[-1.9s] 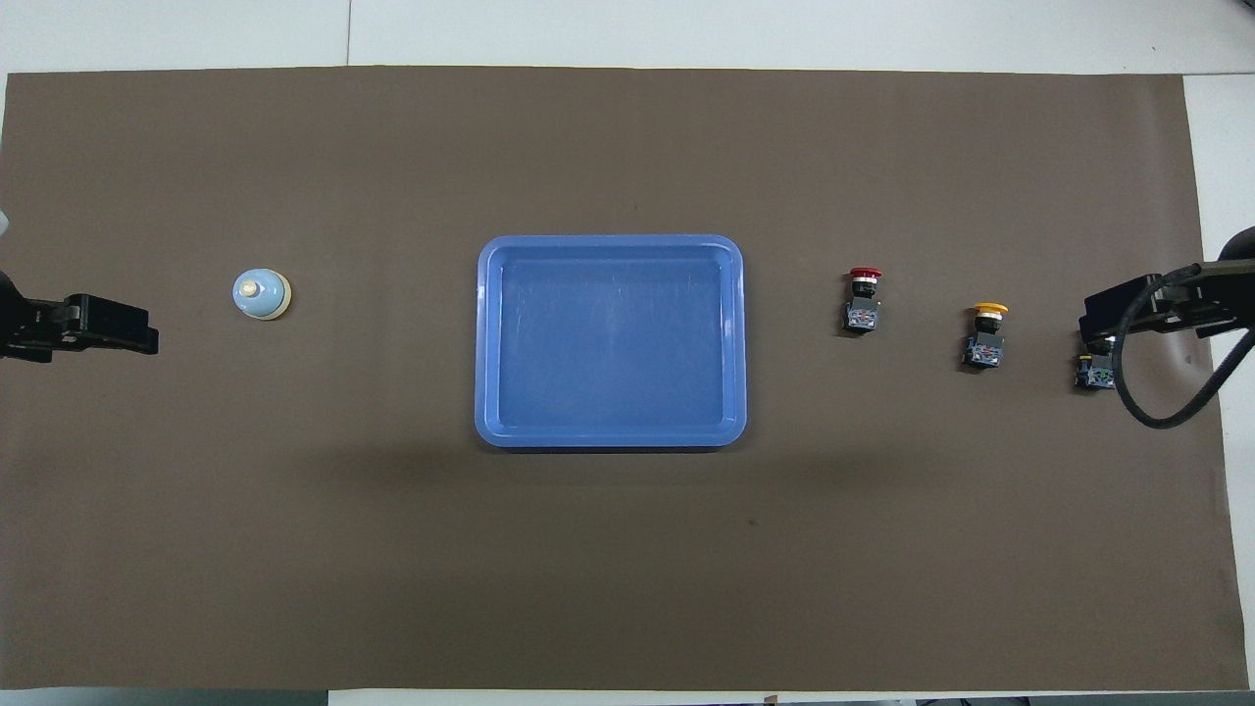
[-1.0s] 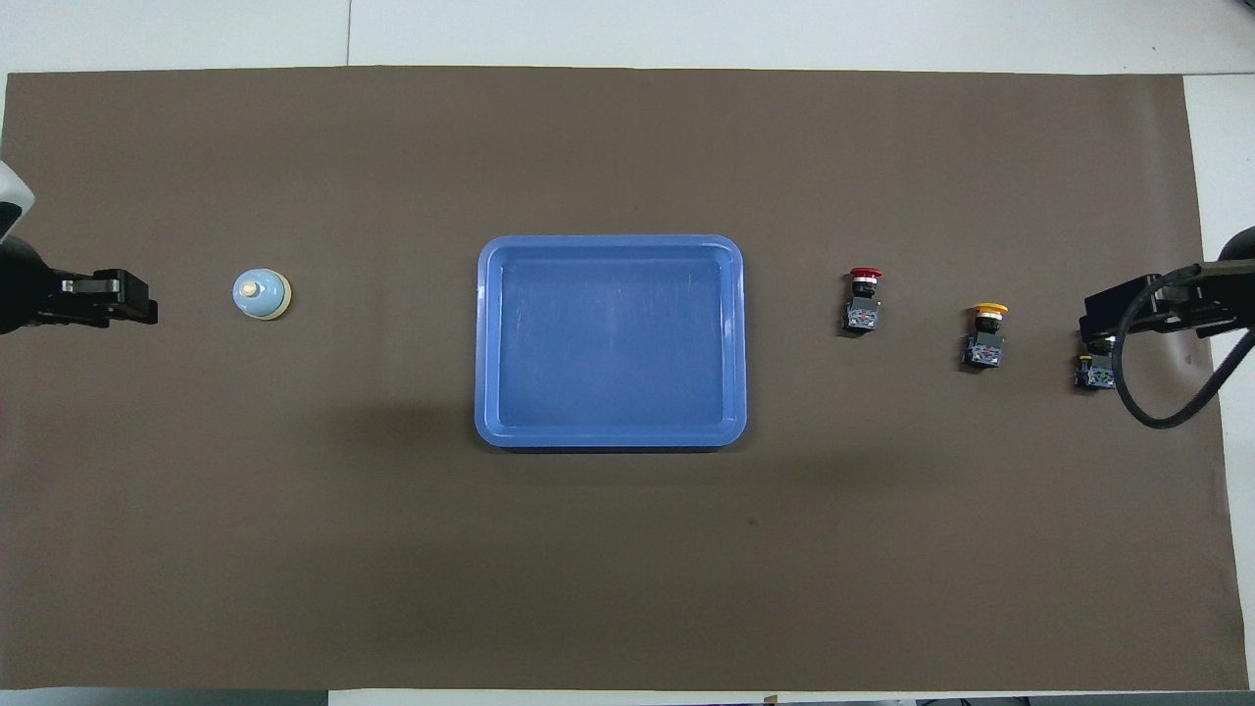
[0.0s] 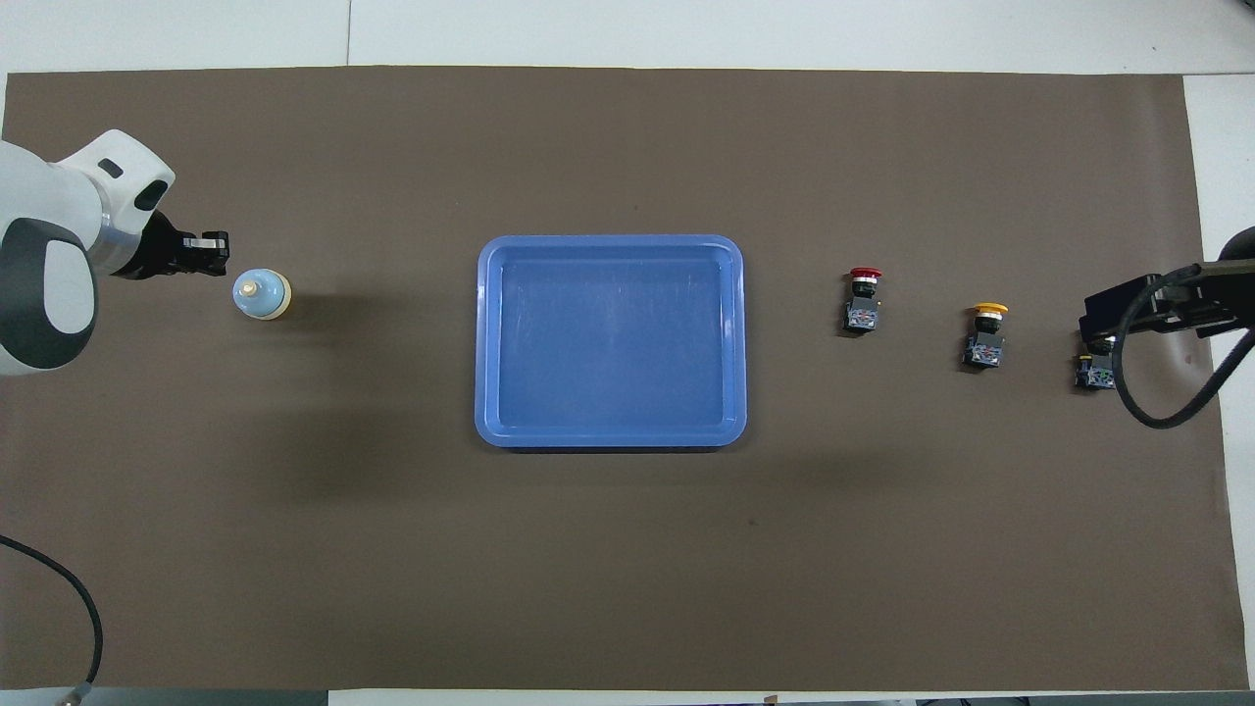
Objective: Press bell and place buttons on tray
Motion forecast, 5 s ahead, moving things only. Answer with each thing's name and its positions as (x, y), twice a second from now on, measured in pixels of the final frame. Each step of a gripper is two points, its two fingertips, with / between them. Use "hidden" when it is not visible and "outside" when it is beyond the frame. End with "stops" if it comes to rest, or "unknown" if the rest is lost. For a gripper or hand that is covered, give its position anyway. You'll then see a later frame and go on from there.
robot's left gripper: (211, 263)/(210, 263) (230, 277)/(229, 277) (239, 280)/(238, 280) (224, 280)/(169, 287) (167, 319)/(73, 330) (116, 378)/(9, 389) (138, 371)/(32, 378) (139, 375)/(32, 382) (137, 375)/(31, 382) stops

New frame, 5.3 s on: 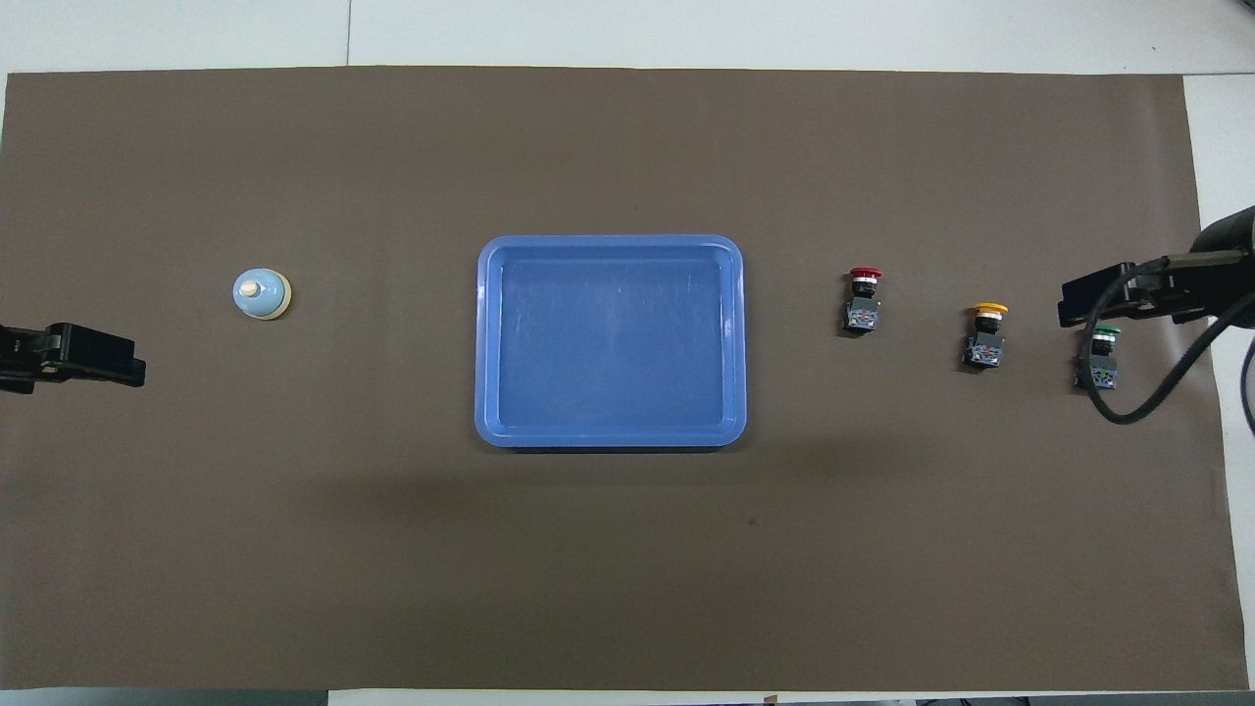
red push button: (863, 300) (863, 300) (863, 300) (863, 300) (863, 300) (863, 298) (863, 288) hidden hidden (671, 339) (675, 341)
robot's right gripper: (1171, 308)/(1063, 311) (1035, 298)/(943, 295) (928, 296)/(852, 292) (900, 297)/(832, 292) (888, 300)/(824, 295) (867, 300)/(838, 298) (871, 293)/(841, 291) (766, 300)/(733, 293) (695, 325)/(665, 317) (691, 343)/(663, 335) (701, 345)/(656, 328)

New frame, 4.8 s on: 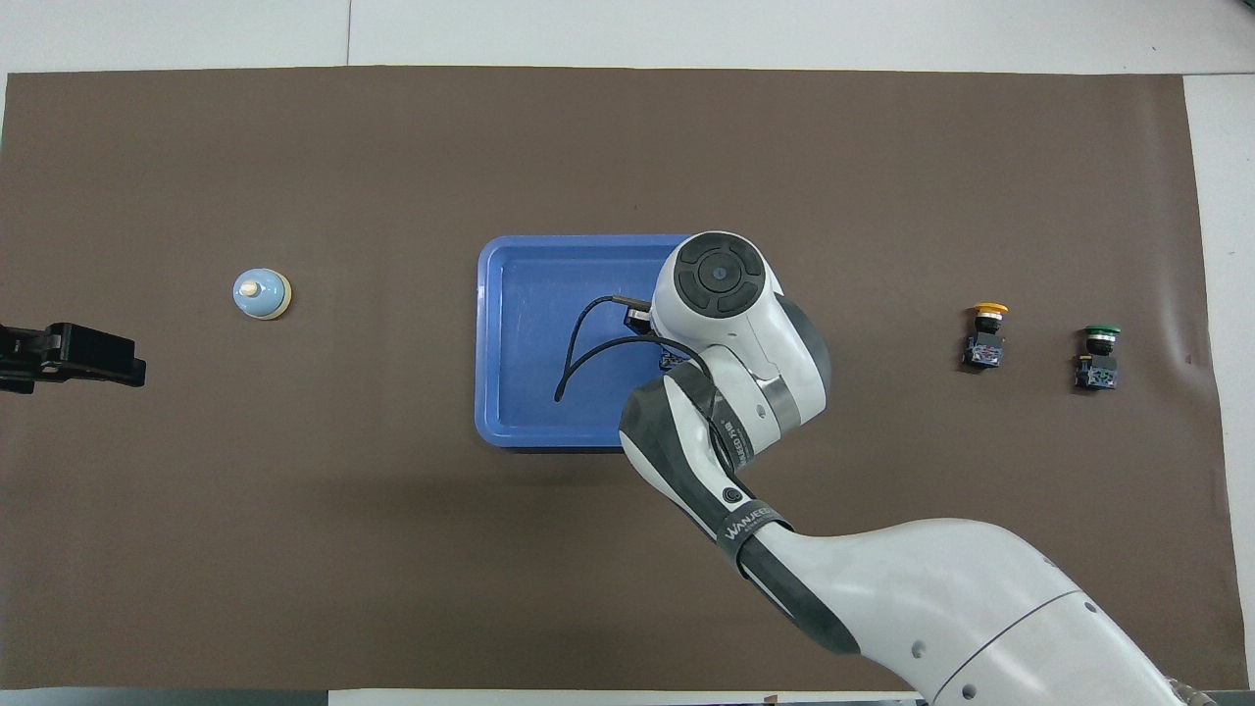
yellow push button: (984, 335) (984, 335) hidden (984, 335) (984, 335) (985, 335) (975, 326) (928, 294) (749, 304) hidden hidden
robot's right gripper: (692, 344)/(663, 335) (744, 324)/(677, 296) (940, 283)/(862, 256) (1043, 311)/(969, 290) (1025, 348)/(958, 328) (1020, 354)/(958, 336) (994, 348)/(965, 340) (947, 314)/(915, 308) (775, 323)/(742, 317) (657, 341)/(625, 336) (622, 343)/(592, 338)

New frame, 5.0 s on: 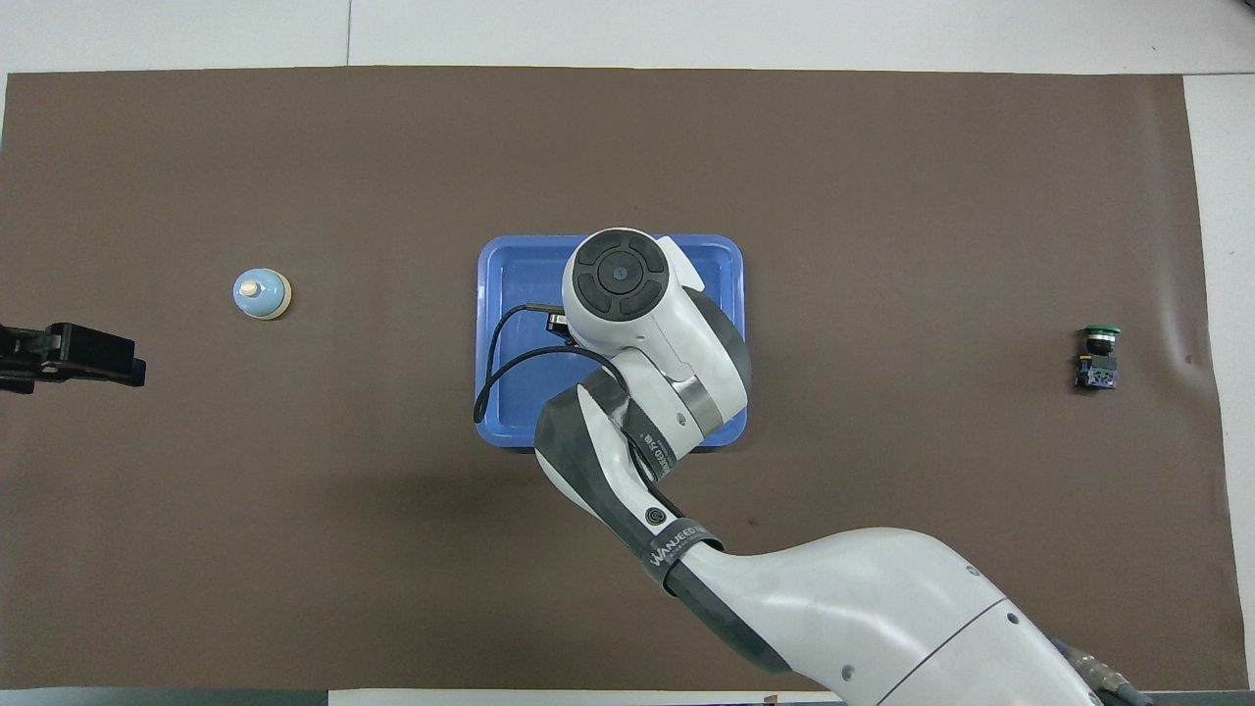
green push button: (1098, 359) (1098, 359) (1098, 359) (1098, 359) hidden (1098, 359) (1098, 359) (1098, 359) (1099, 358) (1085, 341) (1003, 286)
robot's right gripper: (625, 341)/(595, 336) (599, 358)/(570, 354) (614, 358)/(562, 347) (703, 310)/(632, 284) (945, 252)/(862, 232) (1130, 276)/(1047, 264) (1155, 342)/(1081, 331) (1156, 372)/(1084, 361) (1138, 382)/(1082, 373) (1112, 364)/(1080, 361) (1020, 308)/(986, 306)

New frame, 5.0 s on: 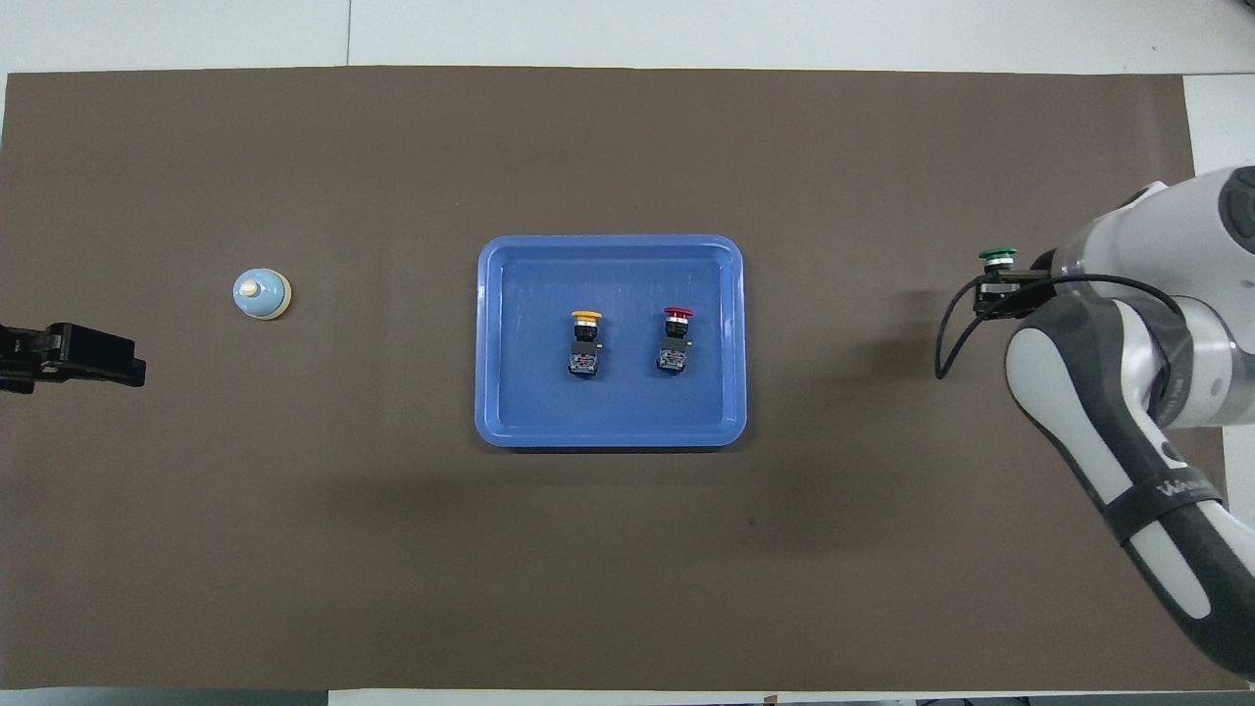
green push button: (998, 282) (774, 306) hidden hidden hidden hidden (522, 371) stops
robot's left gripper: (128, 375)/(22, 384) (128, 376)/(21, 385) (126, 376)/(20, 385) (116, 361)/(11, 373) (110, 346)/(8, 360) (123, 339)/(23, 353) (122, 333)/(57, 341) (151, 291)/(150, 291) (199, 268)/(198, 268) (218, 274)/(217, 274) (242, 281)/(242, 281)
robot's right gripper: (1010, 305)/(976, 304) (800, 321)/(764, 319) (617, 349)/(583, 344) (545, 365)/(512, 362) (547, 373)/(517, 370) (544, 387)/(506, 384) (566, 381)/(494, 376) (697, 297)/(617, 279) (873, 254)/(783, 246) (1083, 253)/(983, 254) (1191, 344)/(1080, 339)

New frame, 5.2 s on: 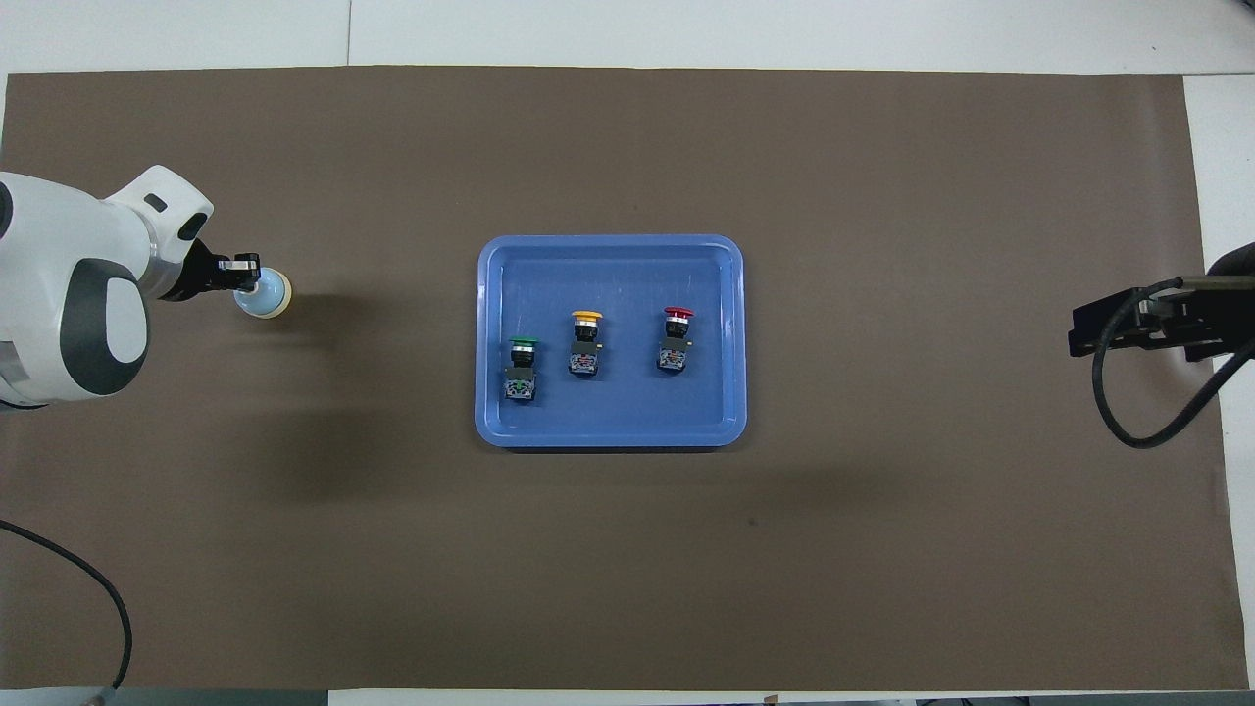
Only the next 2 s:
robot's left gripper: (243, 279)/(242, 280) (219, 284)/(199, 287) (131, 315)/(30, 328) (117, 323)/(11, 335) (143, 321)/(37, 330)

